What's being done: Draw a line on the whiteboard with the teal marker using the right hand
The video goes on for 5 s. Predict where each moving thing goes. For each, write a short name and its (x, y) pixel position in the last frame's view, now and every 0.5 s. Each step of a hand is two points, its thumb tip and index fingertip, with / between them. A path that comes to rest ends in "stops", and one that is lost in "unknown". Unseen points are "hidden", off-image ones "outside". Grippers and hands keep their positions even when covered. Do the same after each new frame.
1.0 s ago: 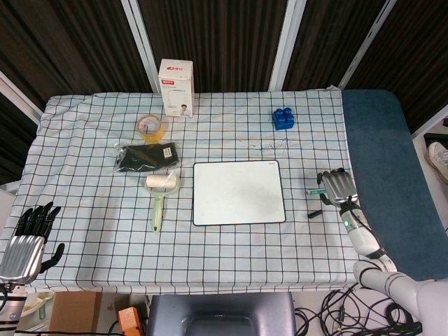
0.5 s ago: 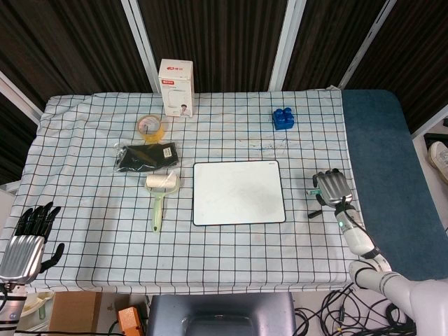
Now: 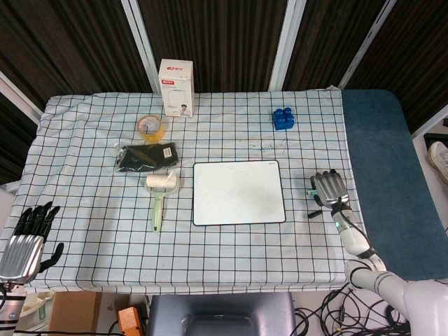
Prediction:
teal marker: (324, 192) (324, 192) (324, 192) (315, 189) (288, 183) (253, 179) (241, 181) (247, 184) (259, 189) (261, 190) (254, 186)
right robot hand: (315, 195)/(314, 188) (315, 195)/(314, 189) (314, 196)/(314, 190) (305, 190)/(307, 184) (280, 179)/(284, 174) (250, 175)/(255, 170) (237, 176)/(242, 171) (242, 179)/(246, 175) (252, 184)/(256, 180) (253, 184)/(258, 180) (246, 182)/(251, 177)

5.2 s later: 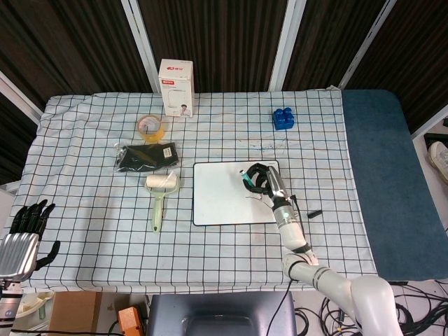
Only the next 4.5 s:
teal marker: (251, 184) (251, 186) (254, 185) (261, 181) (270, 170) (306, 183) (320, 196) stops
left robot hand: (57, 242)/(54, 204) (58, 242)/(55, 204) (60, 244)/(58, 207) (59, 242)/(56, 204) (59, 242)/(55, 205) (65, 247)/(62, 210) (65, 249)/(63, 212) (63, 249)/(61, 211) (61, 249)/(59, 212) (59, 250)/(56, 212)
right robot hand: (244, 181)/(249, 176) (243, 182)/(248, 178) (246, 181)/(251, 177) (252, 176)/(256, 173) (260, 168)/(264, 164) (295, 183)/(298, 177) (310, 197)/(309, 182) (314, 198)/(309, 170) (331, 207)/(327, 173) (369, 235)/(367, 200)

